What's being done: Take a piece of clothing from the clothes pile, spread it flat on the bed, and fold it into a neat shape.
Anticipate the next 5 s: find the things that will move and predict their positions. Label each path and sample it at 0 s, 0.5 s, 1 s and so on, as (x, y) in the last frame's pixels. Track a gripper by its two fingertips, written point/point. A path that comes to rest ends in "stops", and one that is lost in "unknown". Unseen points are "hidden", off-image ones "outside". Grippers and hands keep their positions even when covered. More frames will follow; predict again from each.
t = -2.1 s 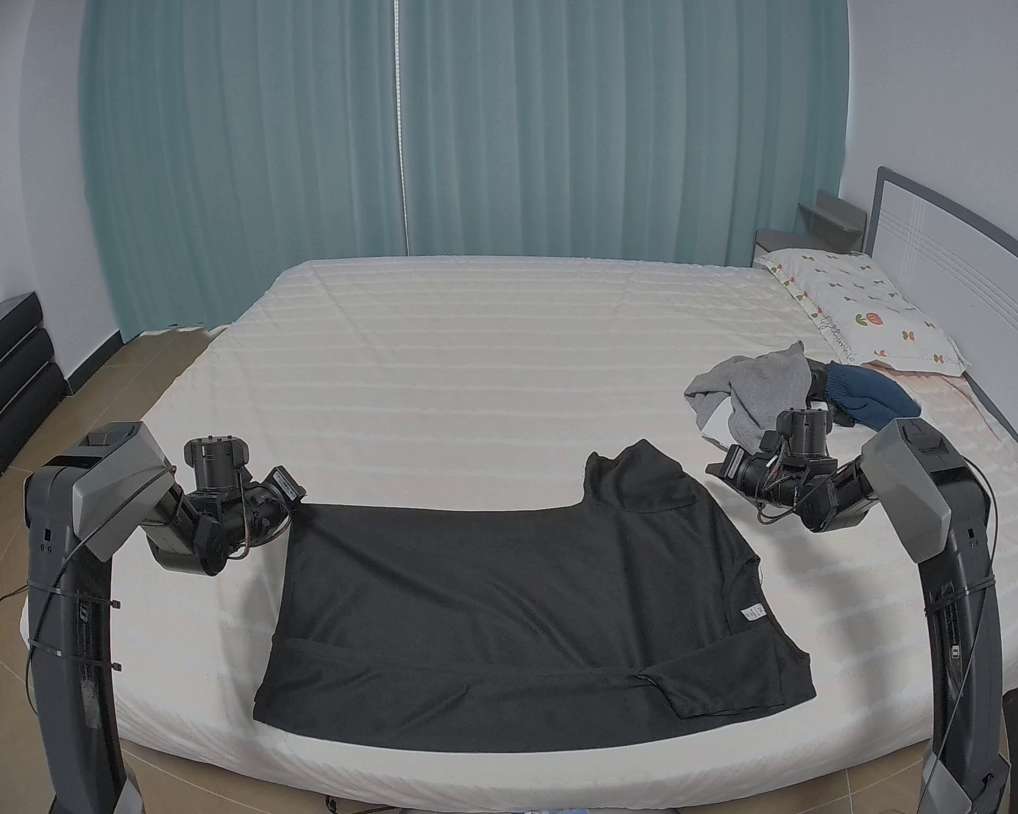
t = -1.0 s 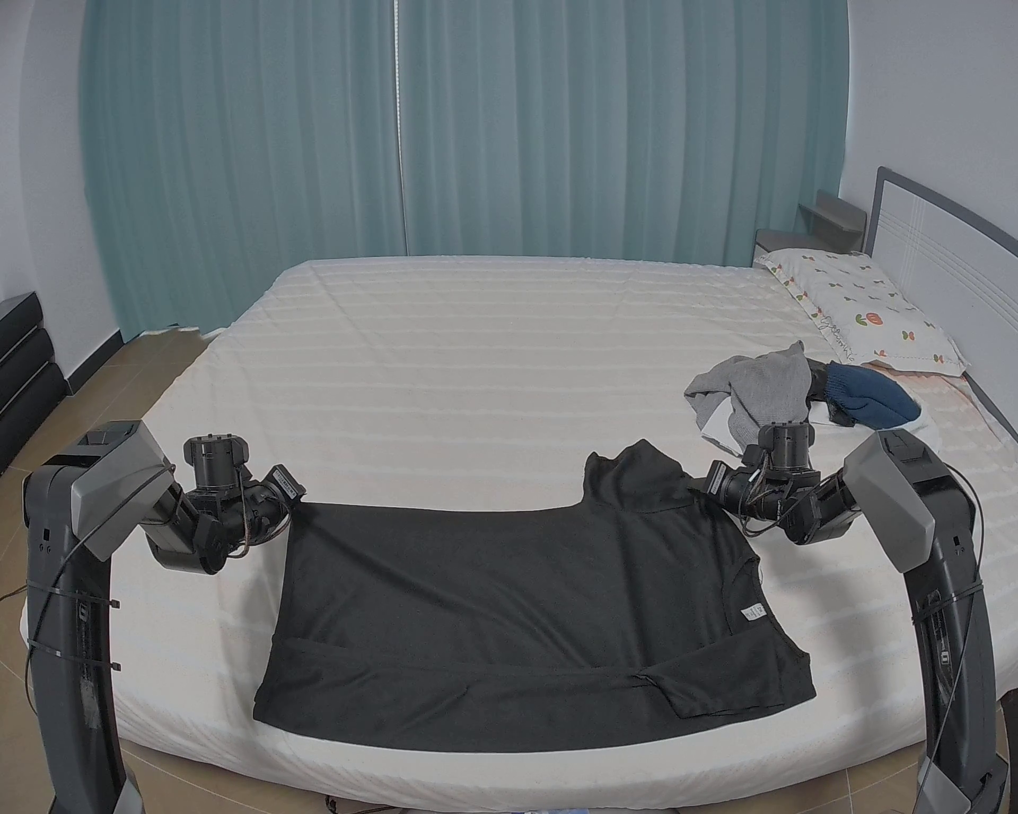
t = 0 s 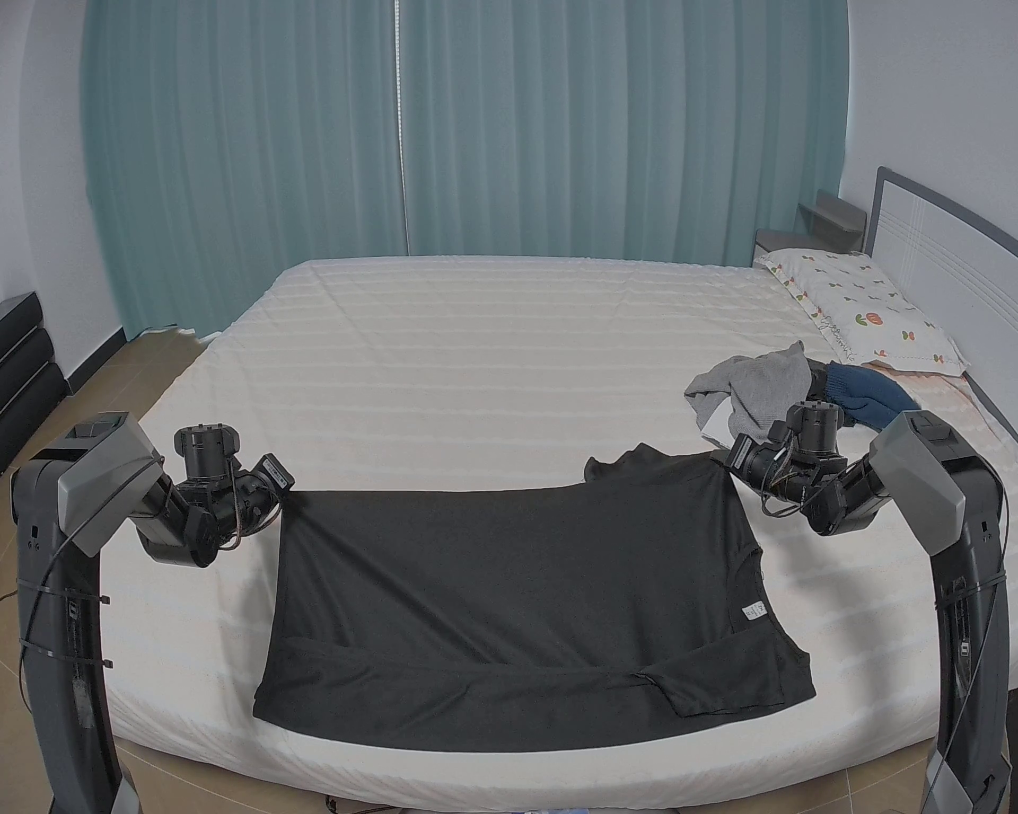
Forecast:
black T-shirt: (531, 604) (534, 604) (534, 609) (534, 615) (534, 623) (534, 639) (534, 650) stops
robot's left gripper: (287, 481)/(289, 479) (292, 488)/(294, 486) (289, 486)/(292, 484) (286, 504)/(289, 502) (280, 513)/(282, 511) (274, 546)/(277, 544) (270, 605)/(273, 604) (269, 637)/(273, 636) (248, 647)/(303, 642) (244, 621)/(297, 601) (276, 601)/(321, 563)
robot's right gripper: (721, 445)/(723, 446) (734, 440)/(736, 442) (731, 450)/(733, 451) (734, 471)/(736, 472) (744, 483)/(746, 485) (754, 520)/(756, 521) (763, 575)/(765, 576) (764, 595)/(767, 595) (745, 585)/(785, 594) (749, 534)/(782, 564) (744, 506)/(769, 550)

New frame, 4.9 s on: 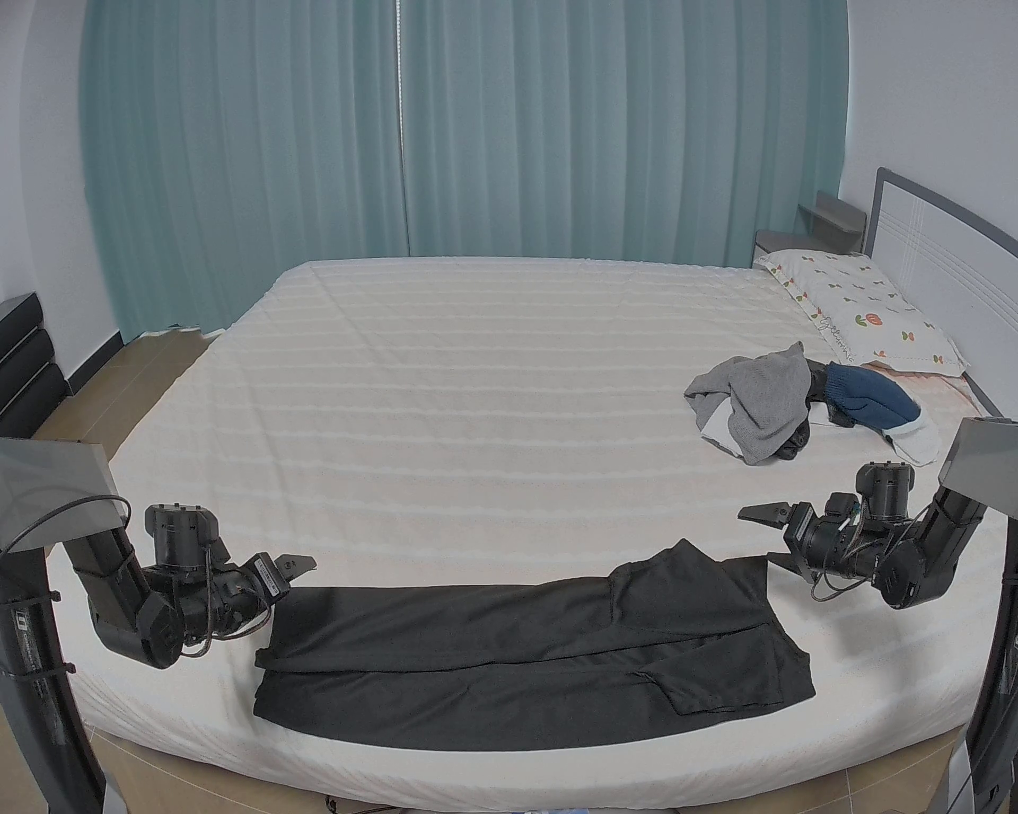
robot's left gripper: (270, 600)/(316, 564) (294, 591)/(308, 579) (289, 590)/(291, 588) (283, 584)/(286, 582) (282, 589)/(285, 586) (264, 607)/(303, 565) stops
robot's right gripper: (745, 506)/(770, 548) (744, 514)/(770, 557) (737, 521)/(764, 562) (756, 534)/(758, 537) (760, 533)/(763, 536) (743, 508)/(774, 546) (707, 549)/(749, 567) (695, 560)/(735, 572) (728, 581)/(730, 582) (747, 592)/(749, 593) (740, 597)/(767, 604)

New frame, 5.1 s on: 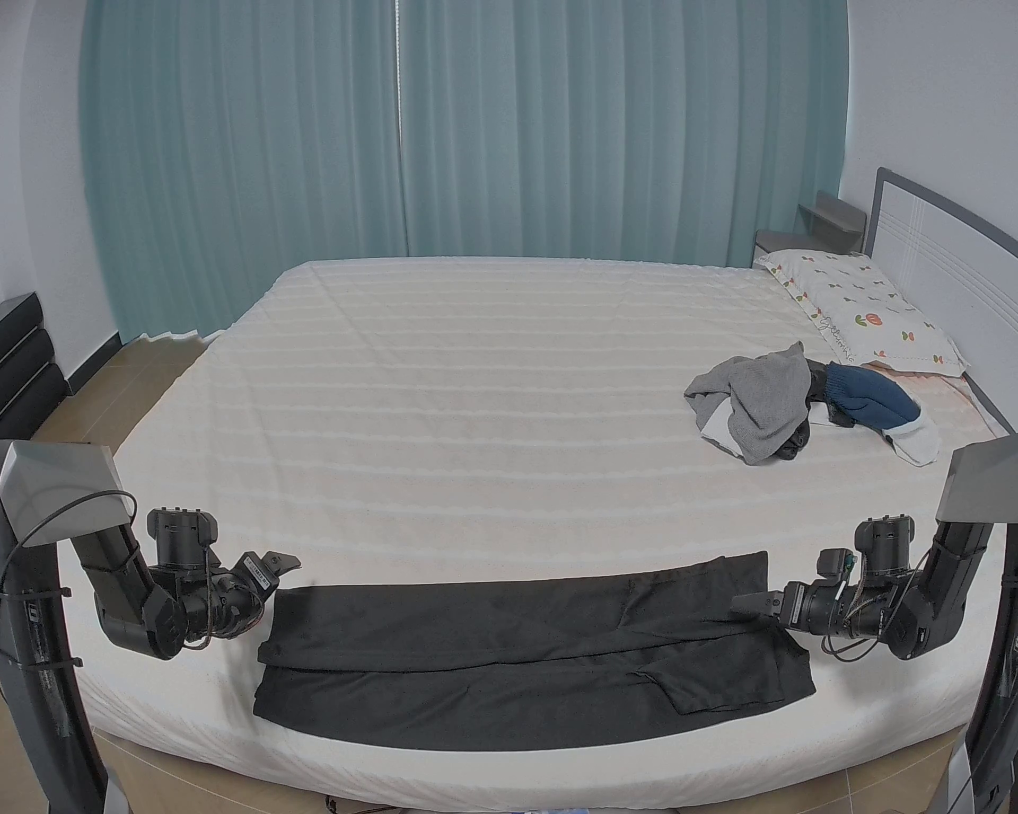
black T-shirt: (536, 658) (536, 657) (536, 657) (534, 627) (533, 625) (531, 624) (530, 623) (530, 622) (529, 619) (526, 605) (523, 591)
robot's left gripper: (257, 609)/(295, 564) (246, 659)/(290, 615) (254, 661)/(299, 615) (258, 642)/(300, 593) (289, 606)/(293, 600) (279, 563)/(281, 560) (282, 541)/(284, 538) (282, 538)/(284, 535) (282, 536)/(285, 533) (280, 522)/(282, 519) (276, 476)/(278, 473)
robot's right gripper: (736, 590)/(773, 602) (738, 554)/(772, 596) (734, 564)/(767, 609) (733, 564)/(768, 612) (725, 561)/(762, 610) (700, 547)/(734, 605) (687, 538)/(719, 597) (685, 536)/(716, 594) (698, 564)/(707, 580) (711, 550)/(712, 553) (712, 473)/(714, 476)

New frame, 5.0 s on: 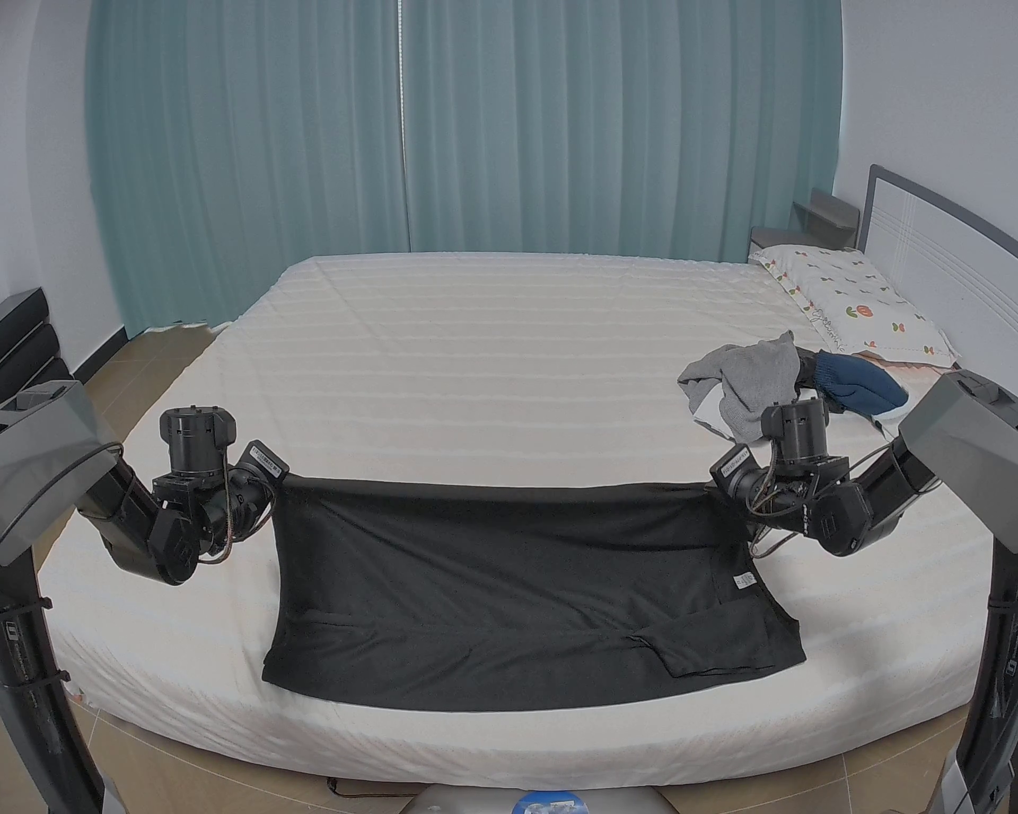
black T-shirt: (523, 591) (525, 586) (526, 581) (528, 582) (530, 600) (533, 620) stops
robot's left gripper: (276, 476)/(278, 473) (279, 481)/(281, 478) (279, 481)/(282, 478) (281, 486)/(284, 483) (278, 527)/(280, 524) (276, 581)/(278, 578) (262, 620)/(297, 594) (251, 615)/(300, 572) (276, 620)/(319, 570) (298, 607)/(315, 589) (277, 607)/(280, 605)
robot's right gripper: (712, 473)/(714, 476) (716, 449)/(718, 452) (723, 442)/(724, 445) (720, 449)/(722, 451) (724, 489)/(727, 492) (733, 556)/(736, 558) (725, 569)/(739, 578) (727, 522)/(776, 562) (740, 515)/(780, 563) (744, 526)/(781, 575) (744, 536)/(782, 584)

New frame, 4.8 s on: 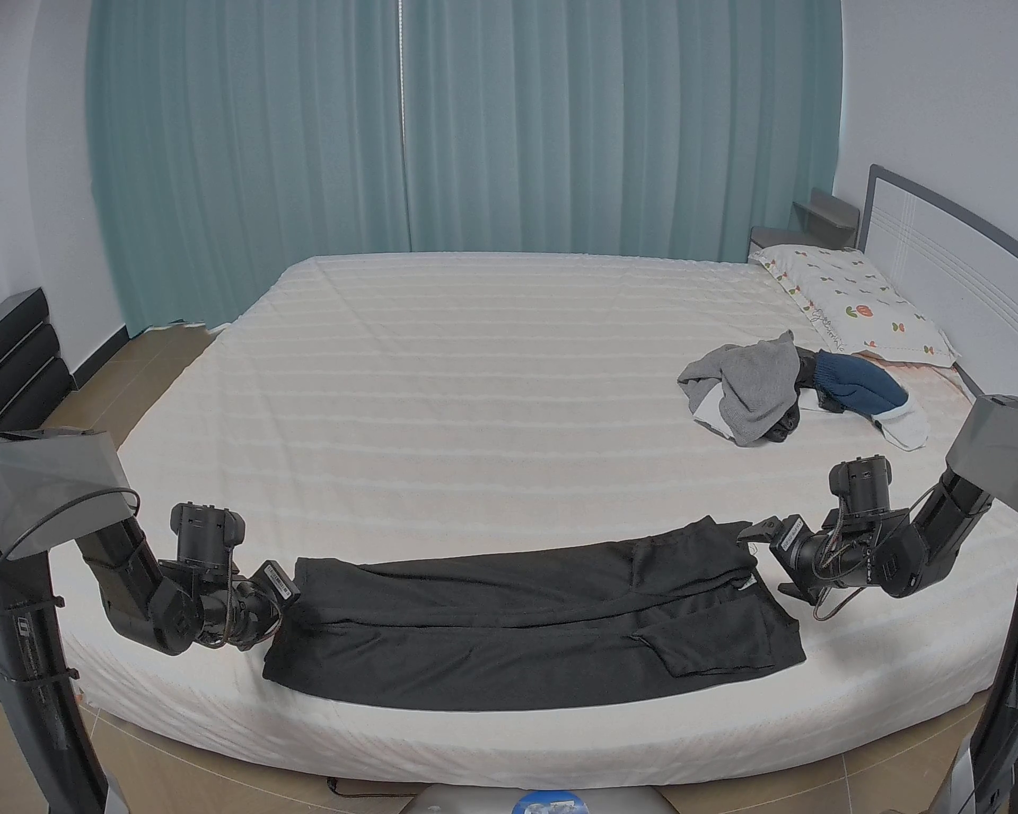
robot's left gripper: (289, 606)/(292, 603) (277, 607)/(280, 604) (262, 623)/(303, 583) (266, 567)/(307, 520) (301, 558)/(307, 552) (292, 556)/(294, 553) (292, 556)/(294, 554) (273, 579)/(313, 533) (271, 578)/(306, 528) stops
robot's right gripper: (744, 532)/(782, 581) (743, 539)/(780, 587) (742, 527)/(778, 575) (728, 506)/(763, 553) (730, 504)/(763, 551) (732, 505)/(752, 534) (748, 514)/(750, 517) (740, 490)/(769, 534) (712, 493)/(752, 523) (693, 514)/(733, 536) (713, 536)/(715, 537)

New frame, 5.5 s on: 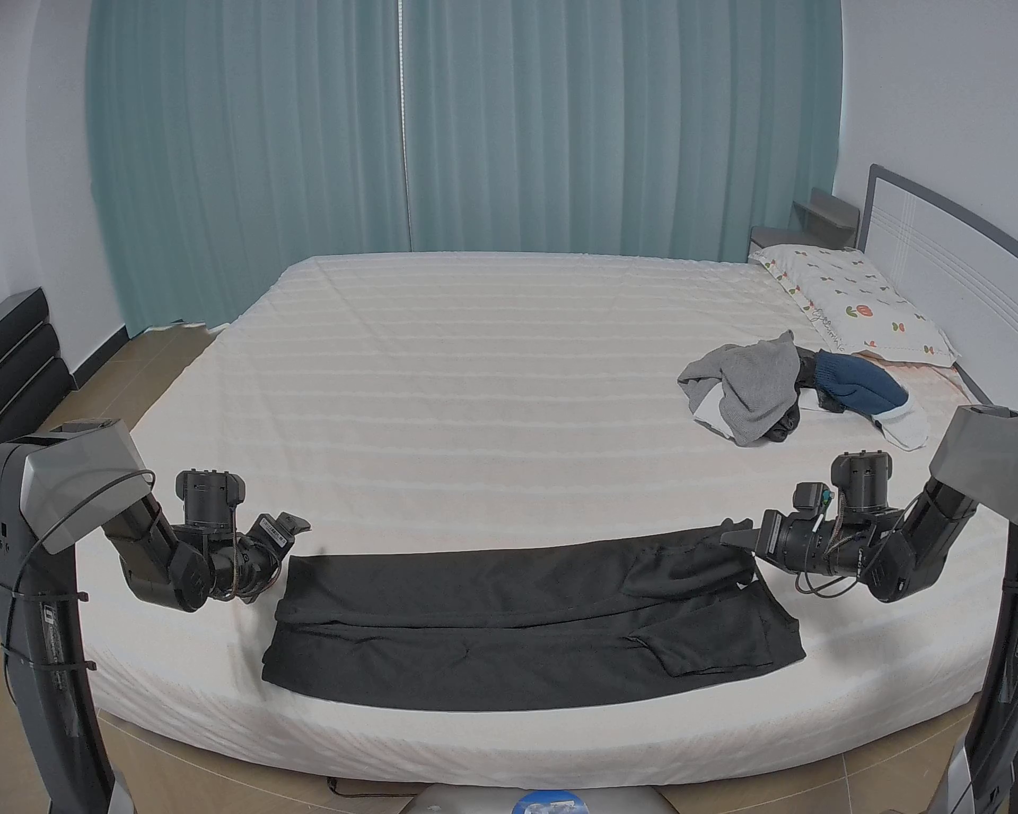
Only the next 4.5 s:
robot's right gripper: (726, 532)/(728, 533) (740, 553)/(742, 554) (730, 567)/(758, 579) (690, 519)/(734, 534) (648, 546)/(698, 551) (656, 553)/(674, 554) (659, 539)/(662, 539) (638, 548)/(691, 549) (665, 557)/(668, 557) (651, 528)/(654, 528)

